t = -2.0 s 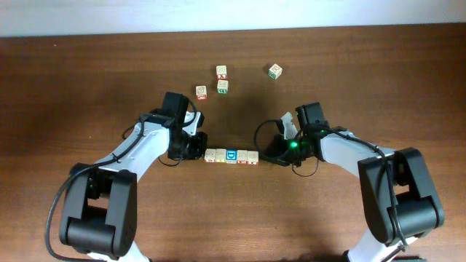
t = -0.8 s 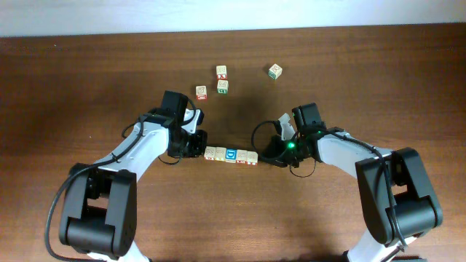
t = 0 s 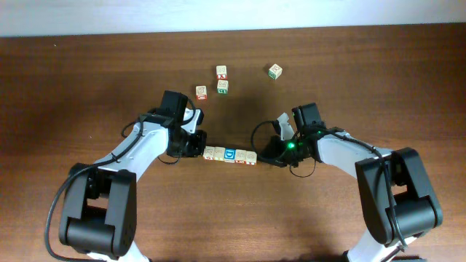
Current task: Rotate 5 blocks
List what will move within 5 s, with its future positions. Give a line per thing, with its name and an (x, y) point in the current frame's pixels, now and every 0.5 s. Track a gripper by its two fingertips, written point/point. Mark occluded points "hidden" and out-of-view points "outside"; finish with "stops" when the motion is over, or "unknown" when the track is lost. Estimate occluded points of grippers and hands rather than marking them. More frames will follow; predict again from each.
wooden letter block 1: (209, 153) (206, 152) (200, 152) (196, 151) (196, 152) (199, 152) (202, 152) stops
wooden letter block 2: (219, 154) (216, 153) (208, 151) (202, 149) stops
wooden block with blue D: (229, 155) (226, 154) (217, 150) (210, 148) (208, 147) (206, 146) (206, 146) (206, 146) (204, 145) stops
wooden letter block 4: (240, 156) (237, 154) (227, 149) (219, 145) (215, 144) (210, 143) (209, 142) (208, 142) (205, 142) (201, 141) (201, 142)
wooden letter block 5: (251, 158) (248, 155) (237, 149) (228, 143) (223, 141) (215, 138) (213, 138) (211, 138) (206, 138) (201, 138) (200, 138)
robot's left gripper: (202, 150)/(202, 150) (199, 149)/(199, 149) (193, 149)/(193, 149) (190, 149)/(190, 149) (190, 150)/(190, 150) (194, 150)/(194, 150) (197, 150)/(197, 150) (197, 150)/(197, 150) (196, 147)/(196, 147) (178, 137)/(178, 137) (178, 137)/(178, 137)
robot's right gripper: (258, 159)/(258, 159) (254, 156)/(255, 156) (246, 152)/(246, 152) (234, 142)/(234, 142) (231, 141)/(231, 141) (217, 138)/(217, 138) (216, 136)/(216, 136) (213, 137)/(214, 137) (210, 136)/(210, 136) (202, 137)/(202, 137) (202, 137)/(202, 137)

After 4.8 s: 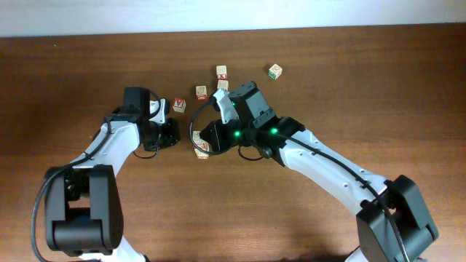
robot's left gripper: (178, 137)/(178, 137) (178, 137)/(178, 137) (178, 137)/(178, 137) (178, 135)/(178, 135) (160, 115)/(160, 115) (124, 125)/(159, 117) stops
robot's right gripper: (202, 137)/(202, 137) (202, 137)/(202, 137) (202, 137)/(202, 137) (204, 138)/(204, 138) (251, 125)/(251, 125) (278, 126)/(314, 114) (296, 132)/(336, 117) (303, 127)/(346, 114) (337, 137)/(381, 132) (328, 160)/(367, 155) (327, 159)/(366, 155)

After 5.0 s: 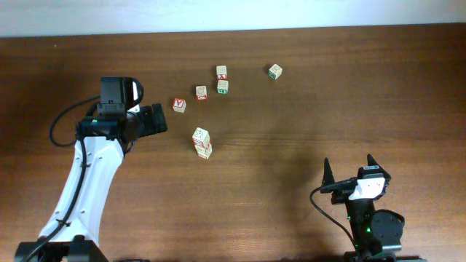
robot's left gripper: (123, 124)/(159, 116) (123, 124)/(159, 116) (121, 123)/(157, 115) (107, 150)/(148, 144) (99, 163)/(138, 153) (97, 166)/(138, 158) (100, 169)/(142, 165) stops

